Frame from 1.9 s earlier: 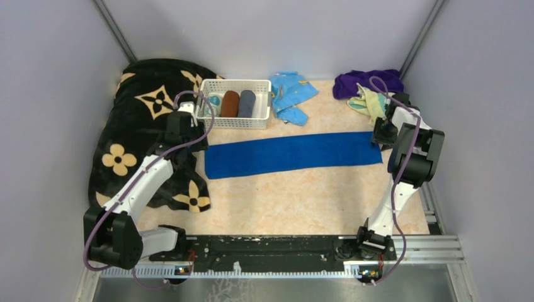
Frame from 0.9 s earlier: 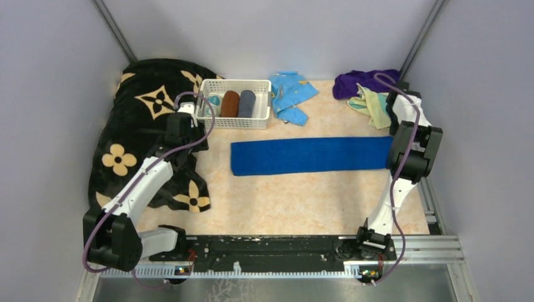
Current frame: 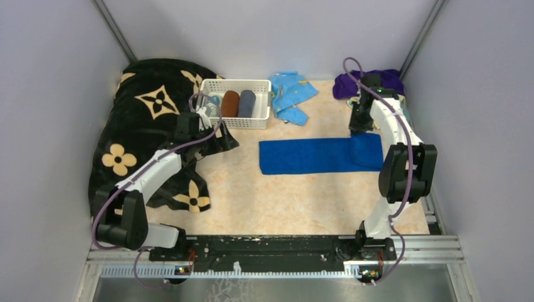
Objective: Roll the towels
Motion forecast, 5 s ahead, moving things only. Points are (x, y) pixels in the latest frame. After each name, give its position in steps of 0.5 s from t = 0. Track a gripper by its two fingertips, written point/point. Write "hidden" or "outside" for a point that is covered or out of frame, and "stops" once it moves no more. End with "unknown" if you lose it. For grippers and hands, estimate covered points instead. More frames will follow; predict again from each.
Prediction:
dark blue towel: (323, 155) (311, 156) (306, 156) (301, 157) (300, 157) (300, 157) (300, 157) (300, 157) (295, 158) (289, 160) (284, 162)
robot's left gripper: (221, 148)/(238, 144) (240, 156)/(254, 150) (247, 162)/(260, 156) (253, 164)/(262, 160) (257, 165)/(260, 163) (257, 165)/(260, 164) (254, 165)/(261, 162) (249, 156)/(258, 153) (271, 157)/(277, 156) (248, 169)/(255, 167) (256, 143)/(263, 141)
robot's right gripper: (352, 134)/(352, 134) (300, 145)/(300, 145) (281, 144)/(282, 144) (273, 153)/(273, 153) (268, 148)/(268, 149) (265, 150)/(266, 150) (259, 152)/(267, 155) (295, 146)/(306, 149) (319, 149)/(329, 154) (317, 152)/(328, 157) (306, 138)/(315, 144)

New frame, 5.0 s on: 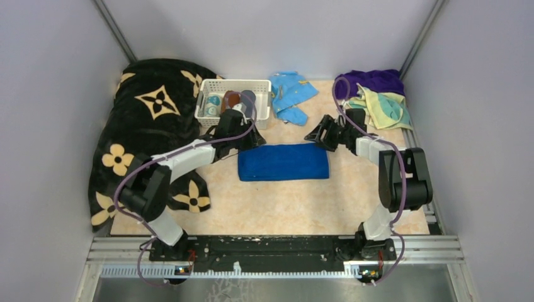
dark blue towel: (284, 162) (284, 162) (284, 162) (284, 162) (282, 163) (279, 166) (276, 172) (275, 180) (277, 182) (284, 177) (287, 173)
robot's left gripper: (256, 143)/(263, 141) (240, 154)/(245, 151) (242, 151)/(248, 149) (241, 170)/(246, 168) (238, 175)/(238, 175) (228, 169)/(234, 167) (233, 162)/(241, 160) (252, 143)/(264, 143) (232, 171)/(245, 169) (268, 149)/(278, 148) (261, 132)/(280, 131)
robot's right gripper: (306, 138)/(315, 144) (309, 141)/(316, 148) (304, 141)/(312, 146) (303, 150)/(311, 155) (306, 160)/(315, 165) (306, 152)/(317, 156) (299, 171)/(308, 172) (277, 209)/(289, 205) (287, 185)/(301, 181) (292, 184)/(306, 180) (287, 182)/(301, 178)

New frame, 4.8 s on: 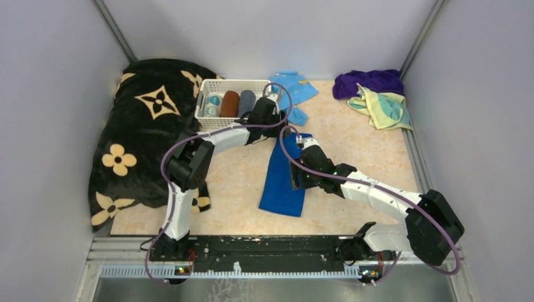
dark blue towel: (287, 174) (287, 172) (286, 169) (284, 155) (284, 154) (285, 154) (283, 155) (272, 162) (272, 169) stops
robot's left gripper: (279, 131)/(290, 132) (237, 131)/(257, 129) (229, 167)/(247, 165) (235, 183)/(251, 179) (249, 189)/(260, 184) (255, 186)/(263, 182) (258, 185)/(261, 183) (236, 187)/(238, 186) (222, 183)/(234, 176) (224, 191)/(238, 182) (232, 197)/(243, 188)
robot's right gripper: (291, 182)/(306, 178) (284, 181)/(297, 177) (276, 158)/(287, 156) (272, 148)/(286, 145) (278, 187)/(288, 177) (282, 193)/(288, 184) (283, 198)/(287, 191) (265, 204)/(266, 201) (258, 207)/(258, 207) (260, 205)/(261, 205) (264, 203)/(264, 203)

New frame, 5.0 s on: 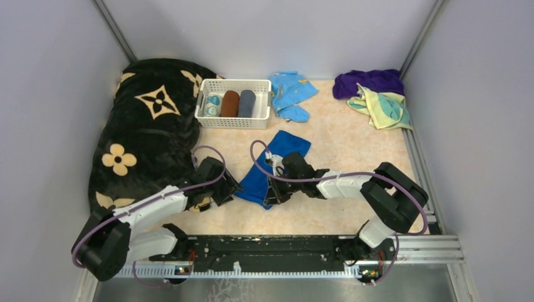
robot's left gripper: (233, 197)/(243, 188) (235, 192)/(241, 187) (227, 191)/(240, 181) (233, 196)/(245, 188) (238, 192)/(248, 185) (241, 190)/(248, 185) (241, 190)/(248, 184) (241, 189)/(249, 184) (244, 185)/(248, 183) (224, 190)/(239, 181) (236, 191)/(249, 183)
robot's right gripper: (264, 203)/(264, 203) (268, 199)/(268, 199) (271, 198)/(271, 198) (272, 197)/(272, 197) (273, 195)/(275, 195) (261, 195)/(268, 187) (261, 204)/(267, 193) (264, 204)/(269, 195) (265, 199)/(265, 199) (262, 200)/(262, 200) (265, 197)/(266, 197)

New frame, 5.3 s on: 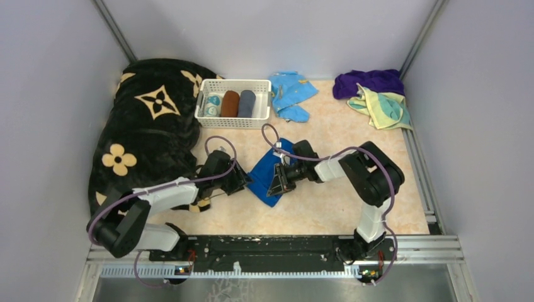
robot's left gripper: (243, 186)/(252, 180) (246, 183)/(254, 178) (246, 183)/(255, 177) (233, 187)/(248, 177) (231, 192)/(245, 182) (238, 185)/(251, 176) (243, 181)/(250, 176) (244, 181)/(251, 176) (238, 183)/(252, 174) (234, 189)/(248, 179) (246, 183)/(255, 176)

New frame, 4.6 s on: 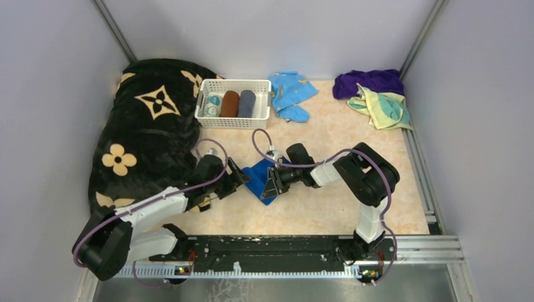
robot's left gripper: (236, 188)/(250, 178) (247, 182)/(256, 176) (248, 181)/(257, 175) (248, 182)/(257, 175) (248, 182)/(257, 175) (239, 184)/(252, 173) (239, 189)/(251, 179) (247, 185)/(256, 178) (248, 184)/(257, 176) (248, 183)/(259, 175) (239, 183)/(253, 173)
robot's right gripper: (261, 198)/(262, 197) (263, 193)/(272, 189) (263, 196)/(273, 183) (264, 193)/(273, 178) (264, 197)/(270, 185) (264, 193)/(267, 189) (262, 198)/(263, 197) (265, 193)/(271, 193) (254, 196)/(265, 184) stops

